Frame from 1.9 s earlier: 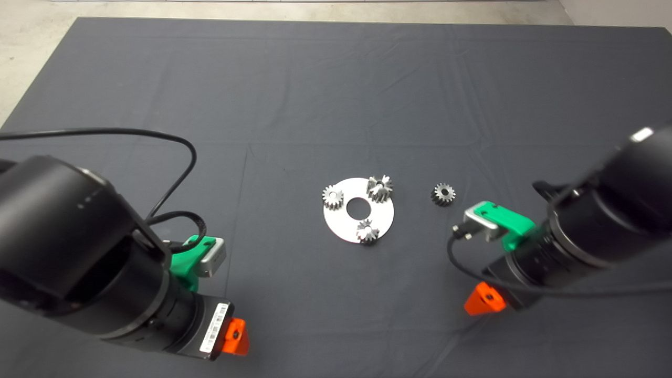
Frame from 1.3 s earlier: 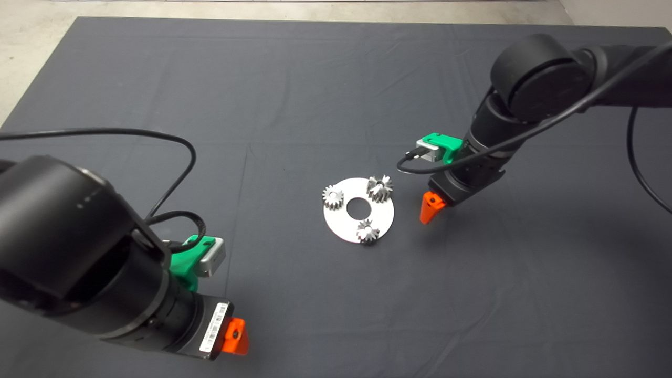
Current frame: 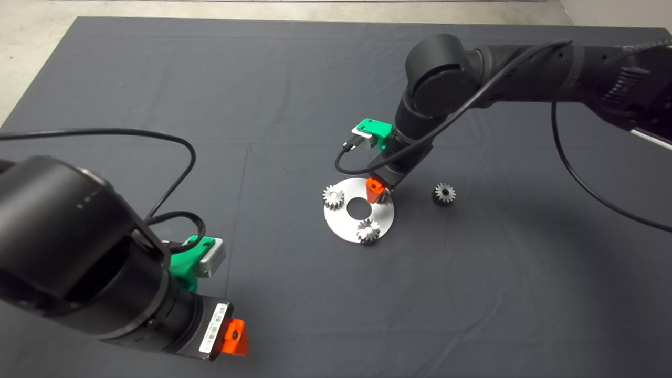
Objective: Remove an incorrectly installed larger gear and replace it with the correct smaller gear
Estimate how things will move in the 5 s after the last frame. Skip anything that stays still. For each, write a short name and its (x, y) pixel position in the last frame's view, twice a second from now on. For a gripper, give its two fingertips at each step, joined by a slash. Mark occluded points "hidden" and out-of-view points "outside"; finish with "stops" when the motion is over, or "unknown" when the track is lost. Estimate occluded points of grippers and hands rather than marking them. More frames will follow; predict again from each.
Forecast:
robot's right gripper: (376, 201)/(405, 172) (369, 204)/(398, 177) (371, 201)/(401, 175) (372, 204)/(399, 181) (373, 206)/(398, 186) (376, 202)/(399, 184) (372, 202)/(396, 184) (370, 200)/(391, 183) stops

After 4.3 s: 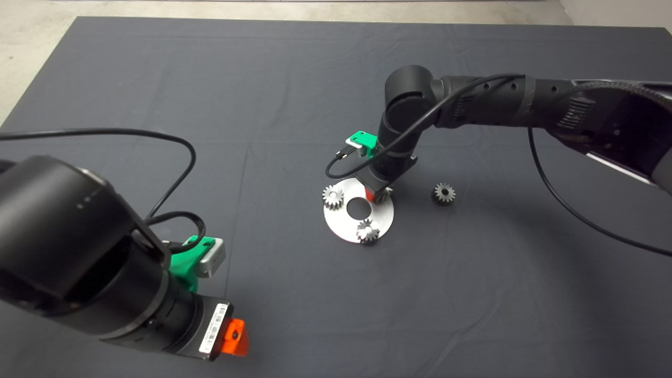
large silver gear: (379, 188) (379, 188) (379, 188) (379, 187) (375, 175) (377, 157) (393, 145) (409, 140) (417, 144) (419, 148) (420, 150)
robot's right gripper: (371, 198)/(388, 185) (371, 198)/(387, 186) (371, 198)/(387, 186) (371, 198)/(386, 186) (367, 183)/(382, 170) (369, 163)/(385, 150) (387, 150)/(404, 140) (401, 146)/(418, 137) (408, 151)/(426, 143) (408, 156)/(426, 149) (410, 157)/(427, 150)

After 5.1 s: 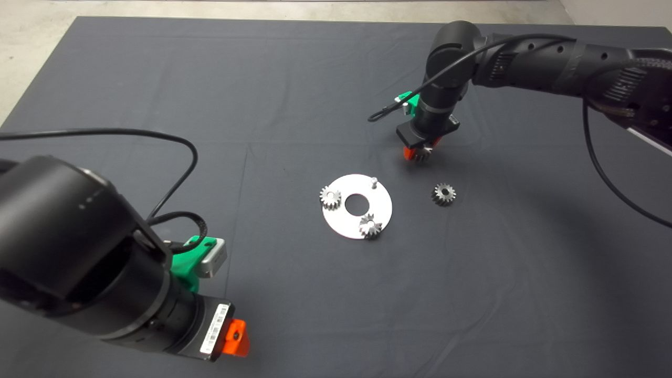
robot's left gripper: (176, 343)/(246, 353) (176, 343)/(246, 353) (175, 344)/(246, 354) (175, 344)/(246, 354) (175, 344)/(246, 354) (175, 344)/(246, 354) (175, 344)/(246, 354) (175, 344)/(246, 354) (173, 354)/(245, 362) (173, 356)/(245, 363) (175, 372)/outside
robot's right gripper: (411, 157)/(429, 150) (415, 160)/(432, 153) (415, 166)/(433, 160) (416, 166)/(434, 159) (415, 161)/(436, 154) (415, 116)/(441, 106) (442, 159)/(469, 143) (475, 191)/(507, 169) (472, 215)/(504, 187) (466, 220)/(497, 187) (458, 220)/(491, 191)

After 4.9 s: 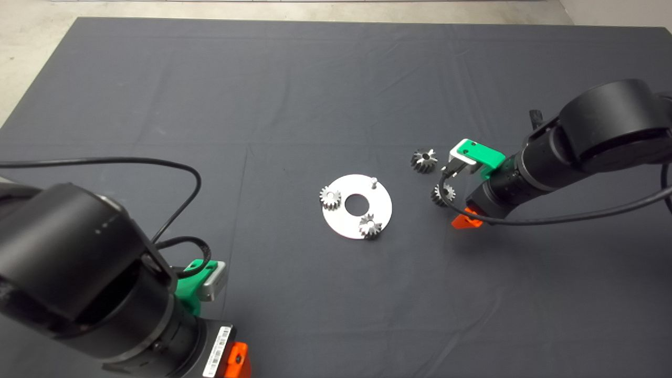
robot's right gripper: (460, 224)/(491, 192) (455, 207)/(492, 181) (449, 197)/(489, 175) (443, 204)/(482, 184) (440, 196)/(482, 181) (431, 194)/(474, 184) (429, 192)/(471, 184) (430, 185)/(473, 180) (424, 183)/(466, 178) (421, 187)/(462, 182) (421, 187)/(463, 182)

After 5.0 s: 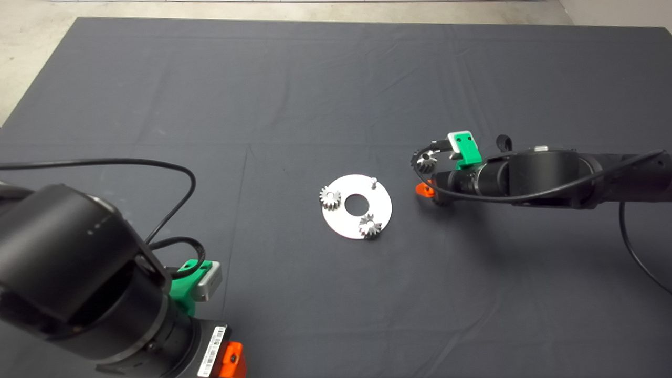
robot's right gripper: (421, 187)/(463, 182) (422, 190)/(464, 185) (423, 192)/(464, 188) (425, 192)/(461, 188) (426, 196)/(459, 192) (430, 196)/(459, 192) (432, 193)/(457, 190) (431, 192)/(456, 190) (431, 192)/(456, 190) (434, 192)/(458, 190) (437, 193)/(461, 191)

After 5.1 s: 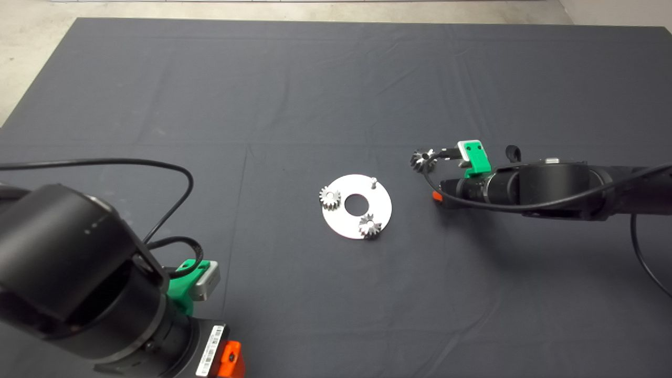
robot's right gripper: (438, 193)/(461, 191) (439, 193)/(460, 191) (439, 194)/(460, 193) (440, 196)/(459, 195) (443, 195)/(460, 194) (442, 194)/(459, 193) (441, 194)/(456, 193) (441, 194)/(456, 193) (441, 196)/(456, 194) (437, 184)/(452, 179) (408, 185)/(422, 178)

